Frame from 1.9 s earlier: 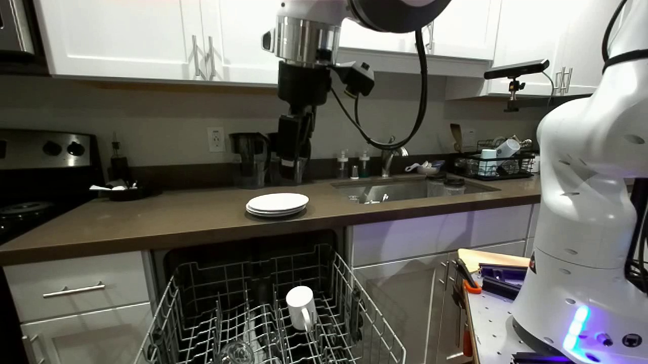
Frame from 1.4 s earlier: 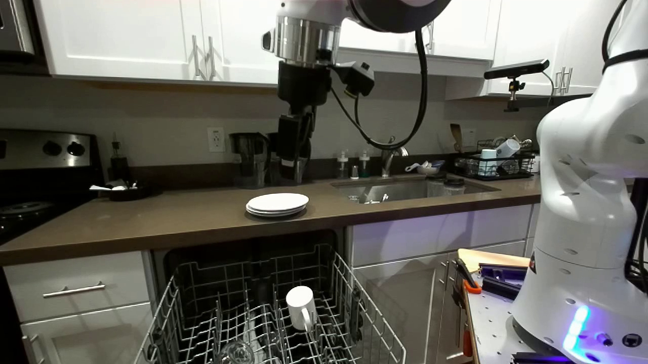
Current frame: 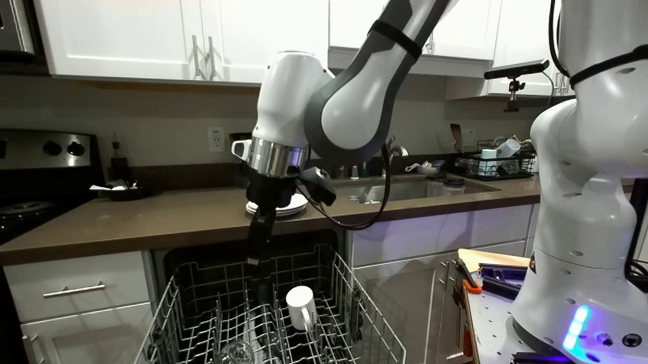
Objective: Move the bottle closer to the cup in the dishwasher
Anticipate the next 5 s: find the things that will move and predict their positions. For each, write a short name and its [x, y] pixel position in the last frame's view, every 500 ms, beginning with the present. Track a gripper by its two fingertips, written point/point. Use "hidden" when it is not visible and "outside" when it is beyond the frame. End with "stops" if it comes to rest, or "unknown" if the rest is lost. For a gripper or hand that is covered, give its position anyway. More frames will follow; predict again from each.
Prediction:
gripper: [260, 248]/[251, 273] [269, 268]/[266, 298] [272, 276]/[266, 305] [273, 275]/[268, 305] [252, 300]/[247, 332] [232, 327]/[221, 361] [234, 329]/[223, 361] [236, 339]/outside [237, 340]/outside [237, 345]/outside [229, 350]/outside

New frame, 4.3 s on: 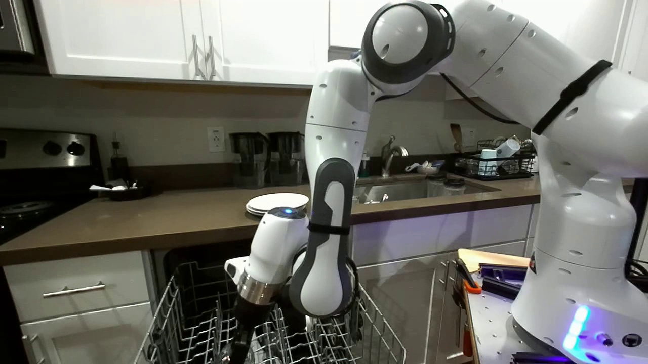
clear bottle: [237, 359] [237, 359] [237, 359] [237, 359] [237, 359] [237, 359] [238, 357] [239, 354] [244, 349] [253, 340] [258, 331]
gripper: [238, 343]/outside [233, 347]/outside [229, 354]/outside [232, 353]/outside [236, 354]/outside [235, 359]/outside [236, 355]/outside [240, 341]/outside [244, 332]/[237, 363] [256, 326]/[252, 356] [261, 313]/[257, 342]

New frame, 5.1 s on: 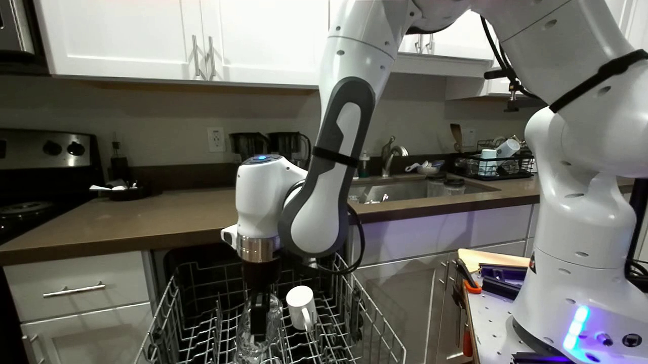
clear bottle: [259, 330] [264, 321] [267, 317] [273, 316] [282, 315] [296, 305] [295, 290] [291, 292] [288, 293] [285, 298] [284, 306]
gripper: [263, 311]/[259, 340] [272, 298]/[270, 327] [274, 294]/[271, 323] [276, 297]/[274, 325] [288, 297]/[286, 325] [302, 288]/[300, 312] [300, 272]/[299, 292] [295, 267]/[296, 285] [291, 275]/[291, 293] [288, 281]/[289, 300] [287, 288]/[288, 307]

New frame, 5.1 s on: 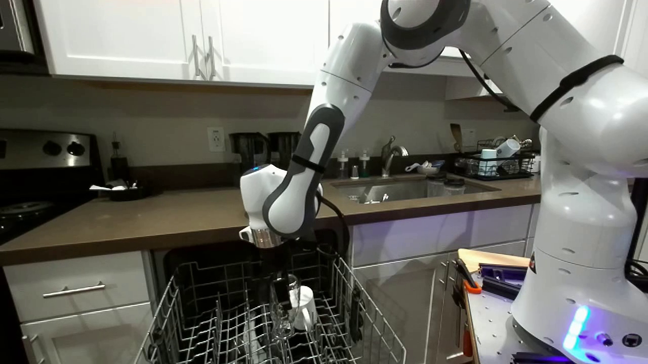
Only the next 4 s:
clear bottle: [283, 308] [281, 318] [280, 326] [283, 327] [286, 328] stops
gripper: [287, 290]/[288, 309] [285, 300]/[286, 320] [284, 308]/[286, 328] [288, 308]/[289, 327] [290, 309]/[291, 329] [291, 310]/[292, 330] [296, 304]/[298, 325] [293, 289]/[295, 309] [294, 273]/[297, 295]

